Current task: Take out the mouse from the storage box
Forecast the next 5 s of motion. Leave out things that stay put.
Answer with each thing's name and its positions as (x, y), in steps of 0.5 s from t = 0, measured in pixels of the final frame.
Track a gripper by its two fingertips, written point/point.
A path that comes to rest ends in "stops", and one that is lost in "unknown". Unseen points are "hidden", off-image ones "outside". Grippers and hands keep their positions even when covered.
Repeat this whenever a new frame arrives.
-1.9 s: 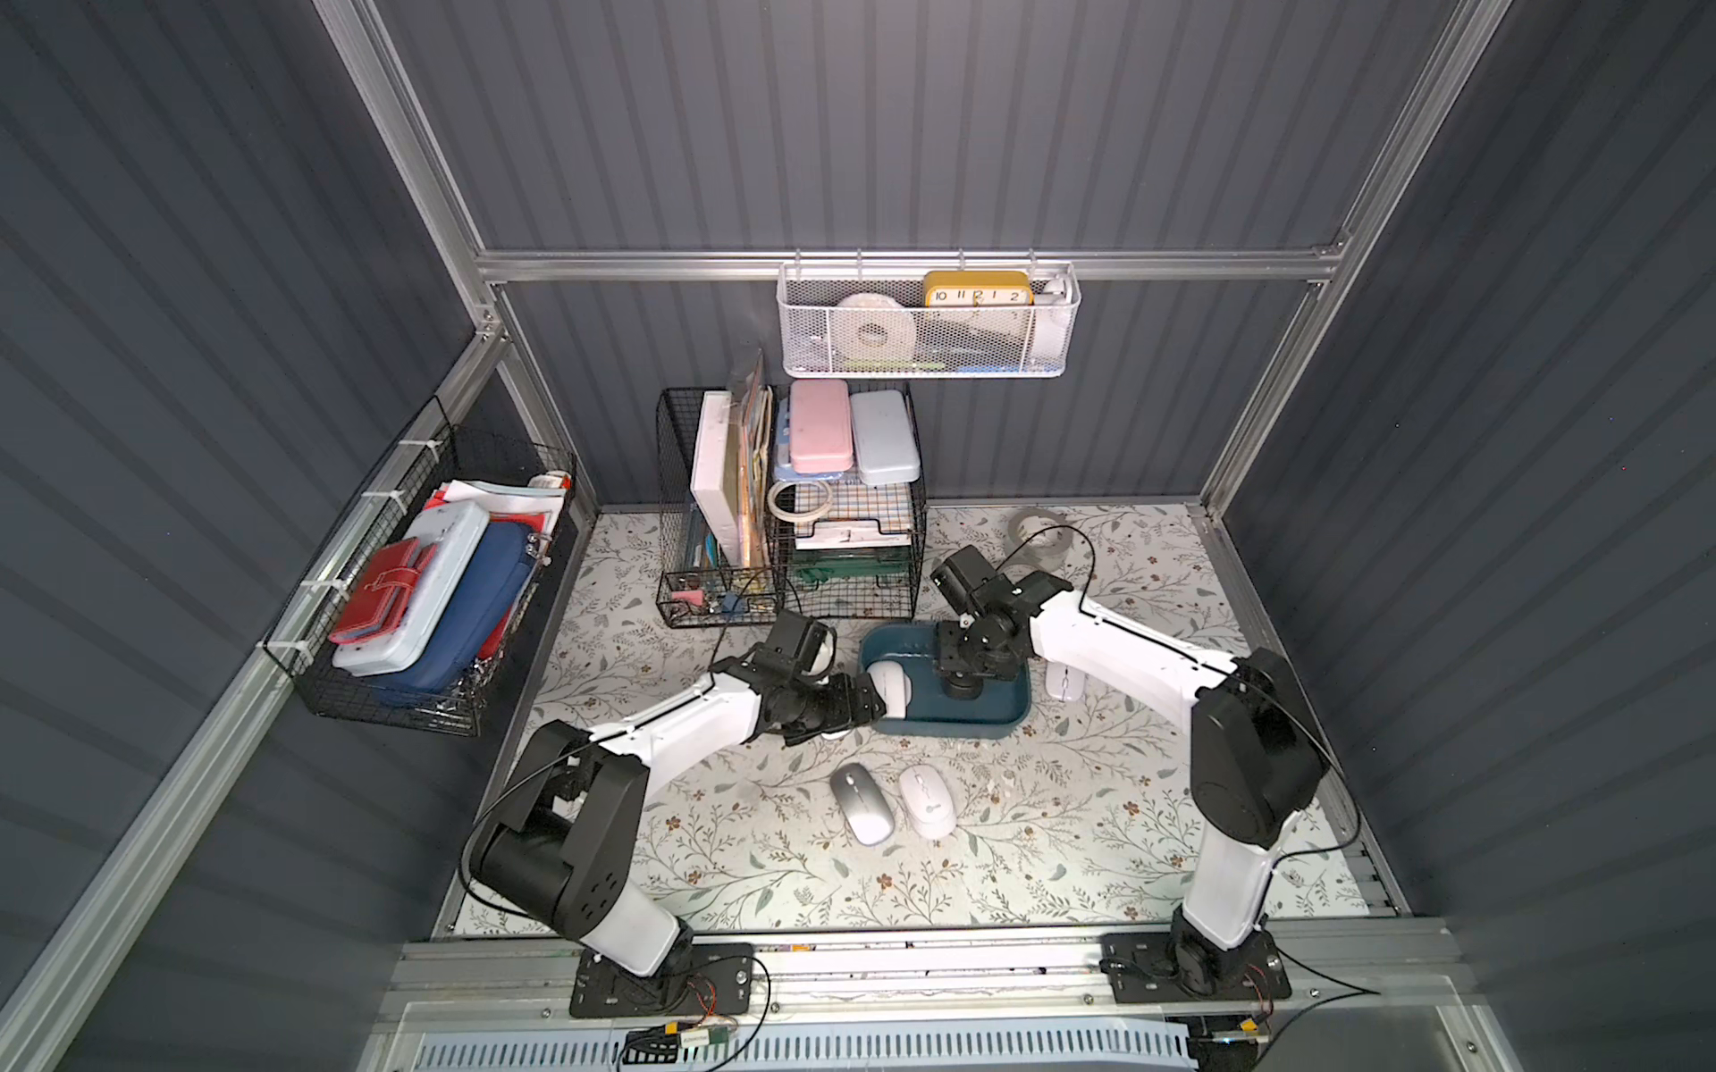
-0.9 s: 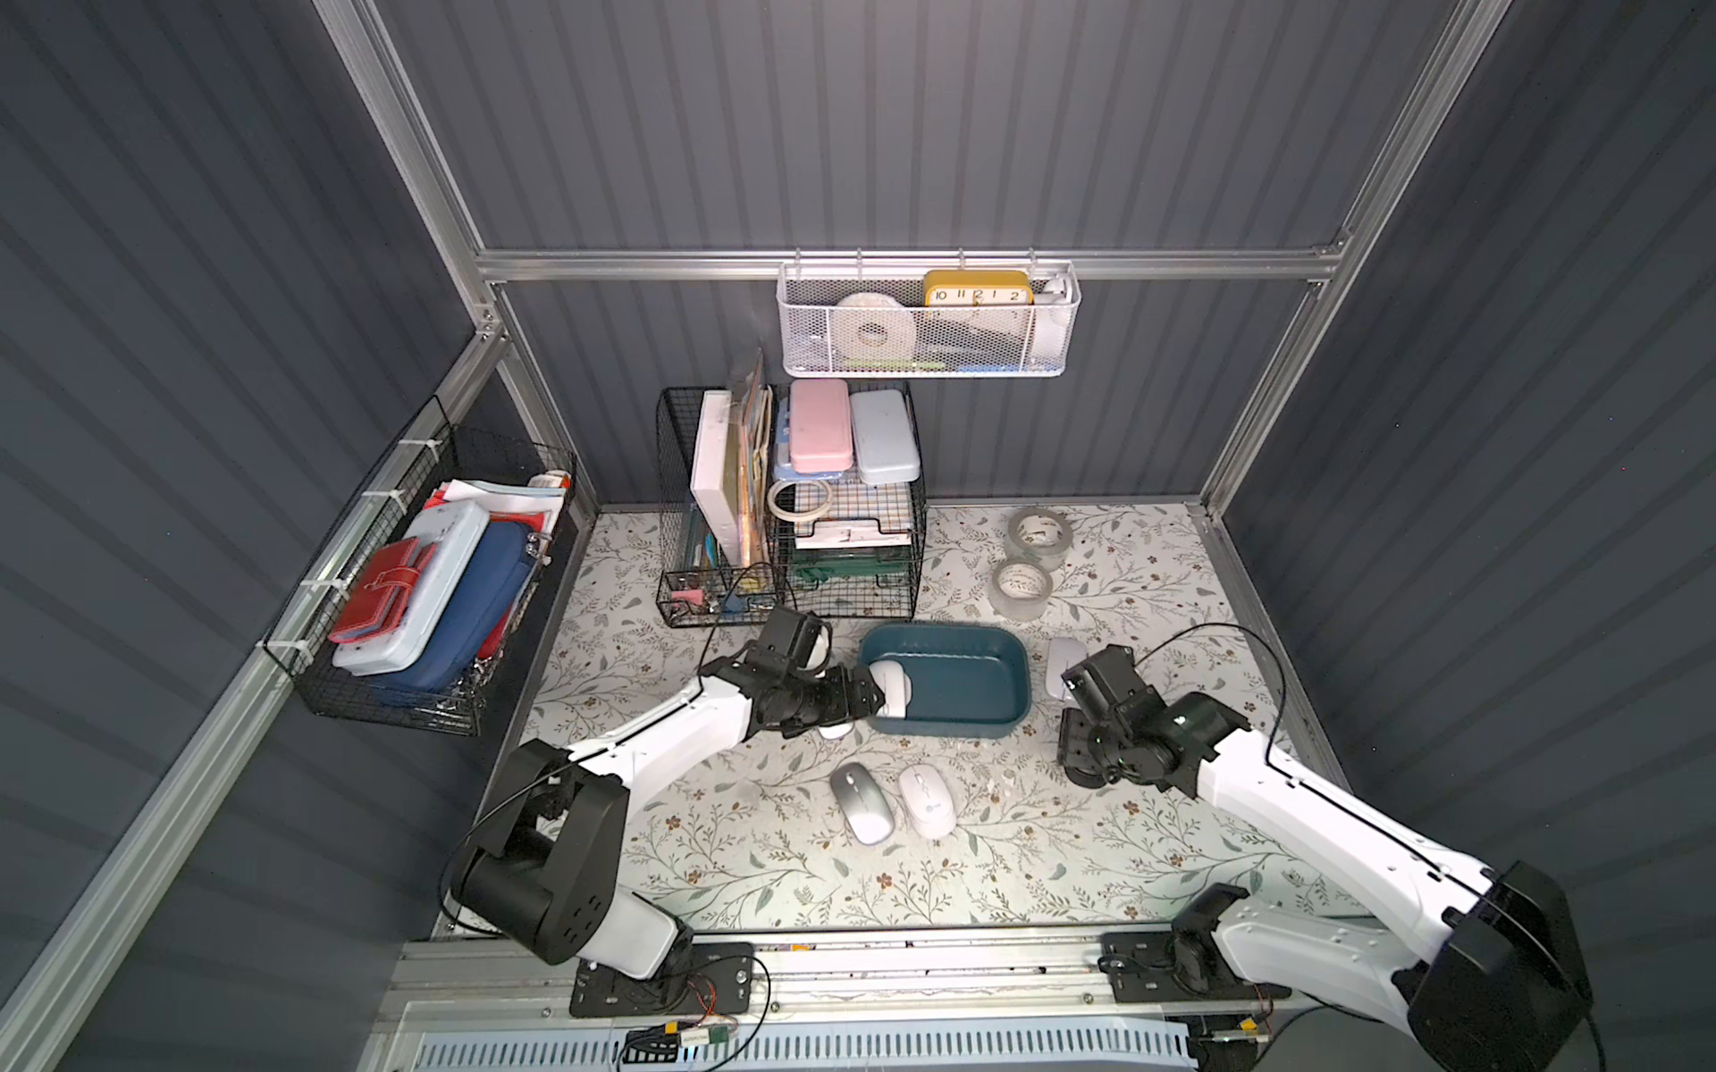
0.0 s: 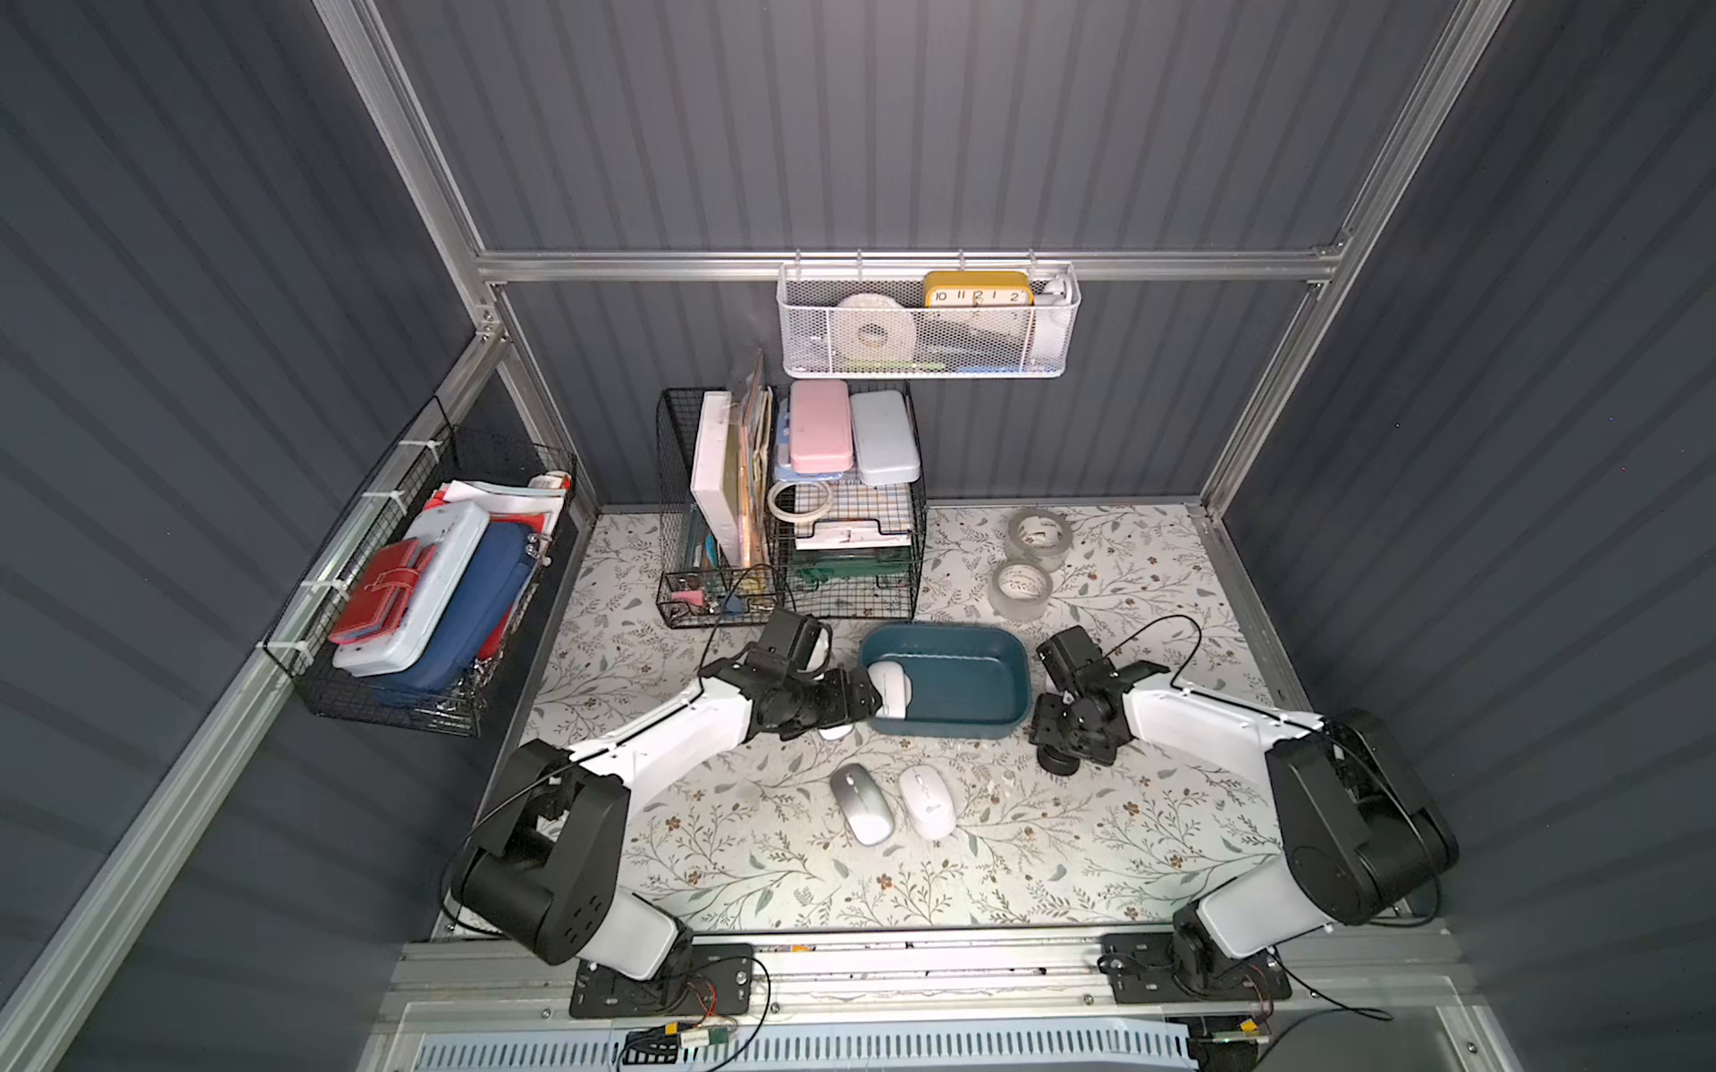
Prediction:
white mouse: (888, 689) (888, 689) (888, 689) (888, 689) (888, 689) (898, 693) (909, 694) (909, 694) (914, 694) (960, 718) (996, 761)
robot's left gripper: (821, 709)/(876, 698) (821, 709)/(876, 698) (819, 709)/(873, 699) (805, 712)/(861, 702) (792, 711)/(851, 701) stops
robot's right gripper: (1039, 734)/(1082, 746) (1039, 727)/(1089, 742) (996, 685)/(1050, 695) (899, 665)/(954, 667) (871, 682)/(924, 679) (871, 685)/(922, 681) (877, 685)/(932, 681) (881, 691)/(935, 685) (890, 690)/(930, 685) (923, 663)/(968, 660) (969, 749)/(1016, 744)

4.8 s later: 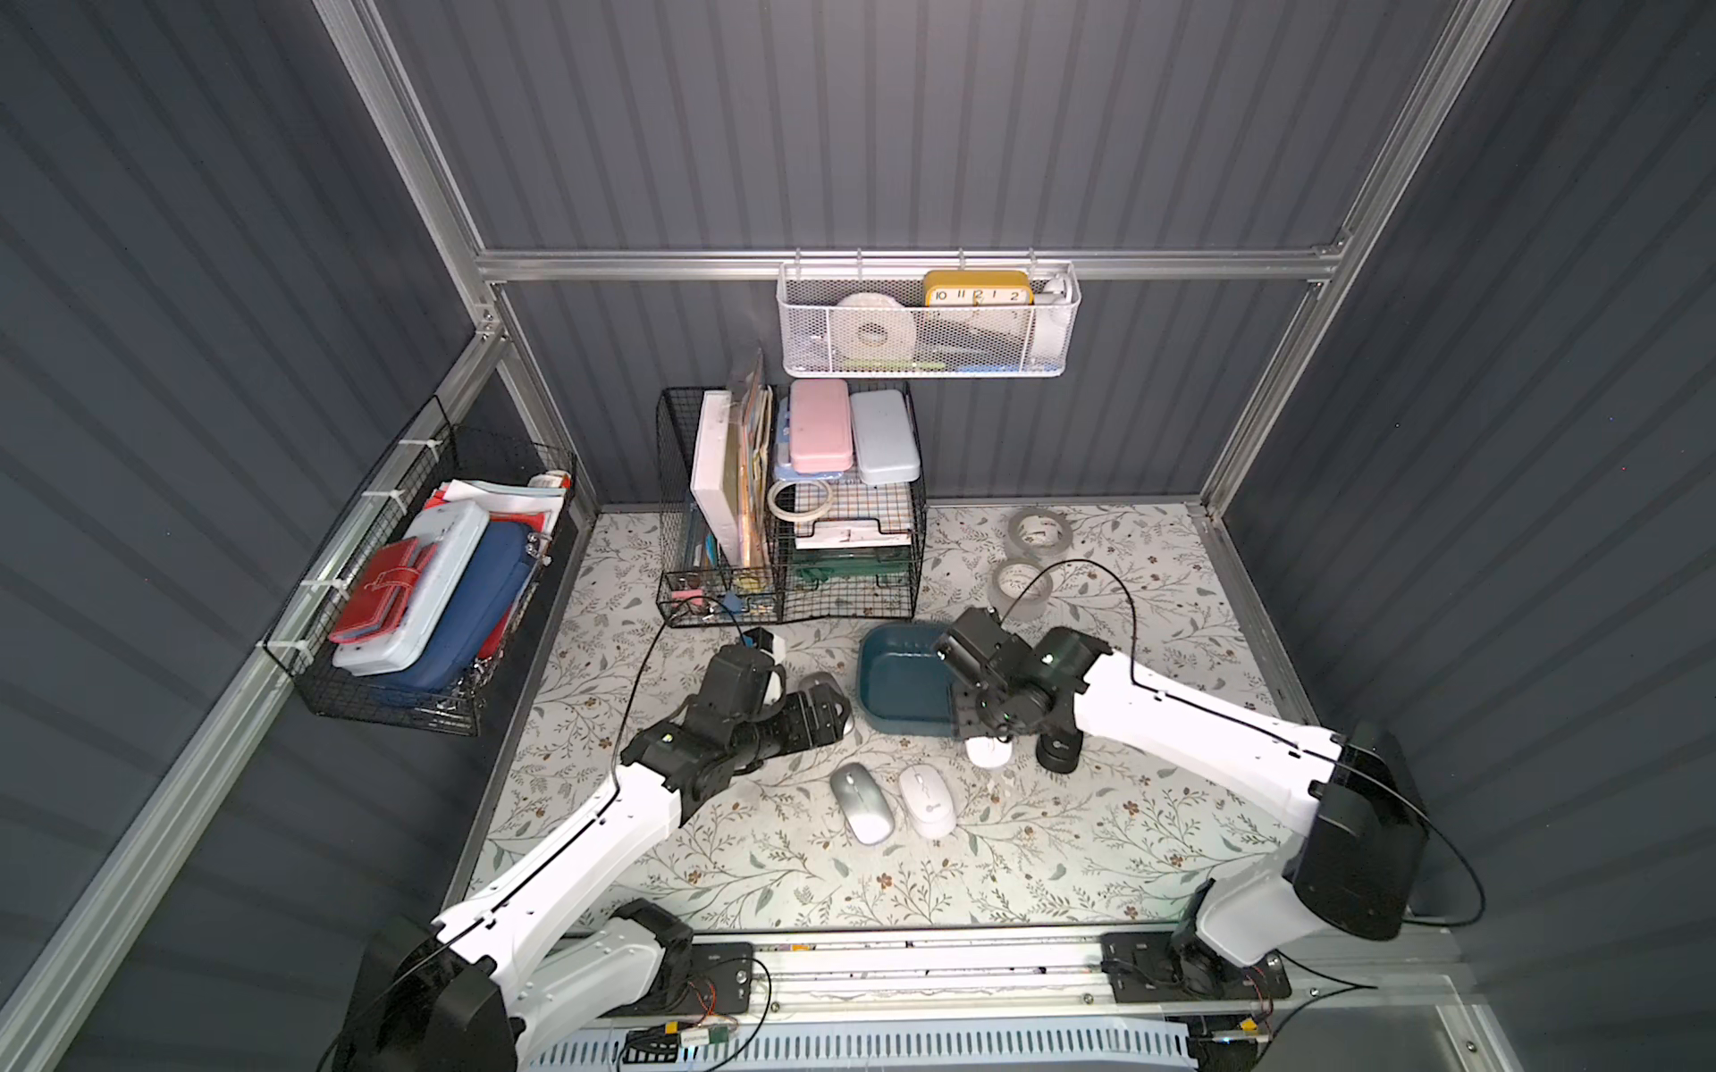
white mouse: (987, 732) (1005, 795) (1001, 806) stops
robot's left gripper: (786, 714)/(845, 704) (785, 720)/(843, 708) (785, 720)/(843, 708) (785, 720)/(843, 708) (781, 714)/(841, 702) (750, 674)/(817, 664) (682, 688)/(751, 660) (668, 670)/(740, 650) (652, 652)/(719, 644) (662, 665)/(725, 661) (653, 649)/(716, 641)
robot's right gripper: (958, 717)/(1004, 713) (984, 783)/(1030, 779) (971, 794)/(1016, 792) (966, 801)/(1013, 798) (973, 769)/(1030, 765) (1020, 718)/(1088, 718) (1047, 686)/(1127, 691) (1098, 672)/(1181, 683) (1125, 631)/(1207, 649) (1138, 628)/(1216, 644) (1115, 637)/(1187, 646)

